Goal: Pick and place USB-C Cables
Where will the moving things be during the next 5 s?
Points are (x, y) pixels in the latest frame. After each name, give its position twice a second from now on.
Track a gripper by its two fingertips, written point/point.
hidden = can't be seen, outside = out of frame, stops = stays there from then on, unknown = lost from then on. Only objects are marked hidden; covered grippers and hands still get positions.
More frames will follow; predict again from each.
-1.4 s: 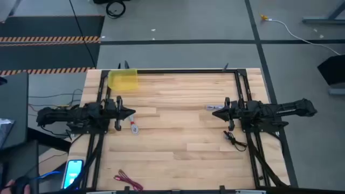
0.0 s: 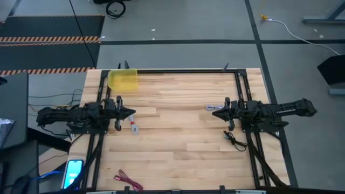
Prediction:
robot's left gripper: (136, 111)/(136, 112) (136, 111)/(136, 111) (136, 112)/(136, 112) (132, 107)/(132, 108) (129, 97)/(132, 100) (130, 118)/(131, 125) (134, 117)/(129, 123) (134, 120)/(129, 125) (133, 121)/(129, 126) (134, 122)/(129, 127) (134, 121)/(131, 124)
robot's right gripper: (212, 114)/(212, 113) (215, 109)/(215, 108) (220, 106)/(220, 105) (219, 99)/(219, 98) (217, 94)/(218, 94) (217, 95)/(218, 93) (217, 94)/(219, 91) (217, 94)/(218, 91) (218, 93)/(220, 90) (220, 91)/(222, 88) (221, 91)/(222, 88)

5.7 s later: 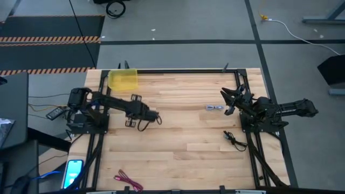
yellow plastic box: (123, 80) (123, 80) (123, 80) (123, 80) (123, 80) (123, 81) (123, 82) (122, 83) (123, 86) (129, 93) (150, 101)
white cable with red tie: (139, 113) (126, 92) (122, 86) (121, 84) (121, 85) (120, 86) (120, 87) (120, 89) (120, 92) (127, 99) (147, 107)
robot's left gripper: (132, 108)/(132, 109) (125, 90)/(125, 91) (118, 82)/(119, 83) (120, 79)/(120, 80) (121, 82)/(121, 83) (119, 84)/(120, 88) (124, 80)/(126, 85) (126, 89)/(127, 94) (127, 93)/(128, 94) (135, 98)/(135, 98) (159, 107)/(159, 107)
robot's right gripper: (220, 91)/(222, 88) (215, 98)/(217, 95) (215, 98)/(216, 96) (215, 99)/(216, 96) (215, 99)/(216, 96) (215, 98)/(216, 95) (215, 98)/(216, 95) (215, 99)/(216, 96) (215, 99)/(216, 96) (216, 98)/(217, 95) (217, 96)/(218, 93)

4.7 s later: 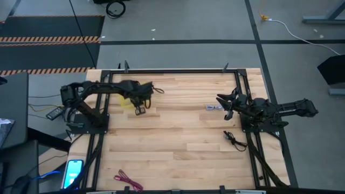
yellow plastic box: (133, 97) (161, 103) (167, 108) (171, 112) (172, 114) (173, 115) stops
white cable with red tie: (130, 103) (158, 109) (163, 114) (167, 118) (168, 120) stops
robot's left gripper: (141, 103)/(141, 103) (164, 112)/(164, 113) (180, 120)/(180, 121) (176, 122)/(176, 122) (176, 123)/(176, 123) (178, 124)/(178, 125) (178, 122)/(178, 125) (179, 101)/(179, 104) (174, 98)/(174, 100) (160, 113)/(160, 115) (153, 128)/(153, 130)
robot's right gripper: (216, 97)/(217, 94) (218, 95)/(220, 92) (220, 94)/(221, 91) (220, 94)/(221, 91) (220, 94)/(221, 91) (220, 94)/(221, 91) (219, 94)/(221, 91) (219, 97)/(220, 94) (213, 98)/(214, 94) (210, 97)/(210, 94) (213, 105)/(213, 102)

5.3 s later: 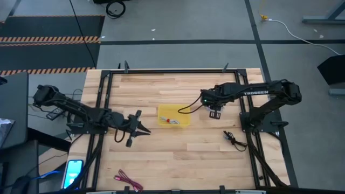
light gray coiled cable: (215, 108) (215, 108) (215, 108) (215, 108) (215, 107) (210, 108) (196, 109) (183, 110) (176, 111) (173, 111) (172, 111)
robot's right gripper: (213, 106)/(213, 103) (213, 106)/(213, 102) (214, 108)/(215, 105) (215, 109)/(216, 101) (215, 110)/(216, 103) (217, 107)/(217, 106) (209, 101)/(209, 101) (182, 111)/(182, 110) (174, 111)/(174, 110) (174, 109)/(174, 106) (188, 109)/(188, 105)

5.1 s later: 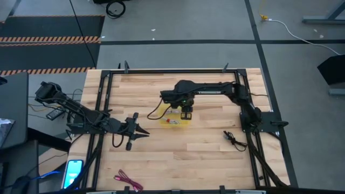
black coiled cable: (235, 141) (235, 141) (235, 141) (235, 141) (235, 141) (235, 141) (234, 139) (223, 128) (196, 117) (178, 113) (175, 116)
robot's right gripper: (189, 110)/(189, 105) (202, 106)/(204, 101) (223, 121)/(225, 116) (228, 137)/(232, 130) (230, 144)/(235, 137) (232, 145)/(237, 138) (232, 140)/(235, 135) (222, 132)/(223, 130) (195, 119)/(195, 117) (179, 115)/(178, 113) (177, 116)/(176, 114)

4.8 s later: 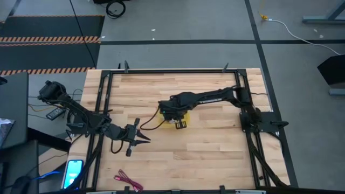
robot's left gripper: (151, 140)/(150, 142) (151, 140)/(150, 142) (149, 140)/(149, 142) (142, 153)/(142, 155) (133, 165)/(132, 167) (134, 177)/(133, 179) (127, 183)/(126, 185) (127, 175)/(126, 184) (127, 176)/(125, 185) (128, 172)/(127, 181) (127, 172)/(126, 176)
robot's right gripper: (176, 116)/(175, 114) (175, 119)/(174, 111) (181, 113)/(181, 104) (195, 112)/(196, 102) (207, 115)/(208, 105) (203, 123)/(204, 114) (201, 132)/(202, 122) stops

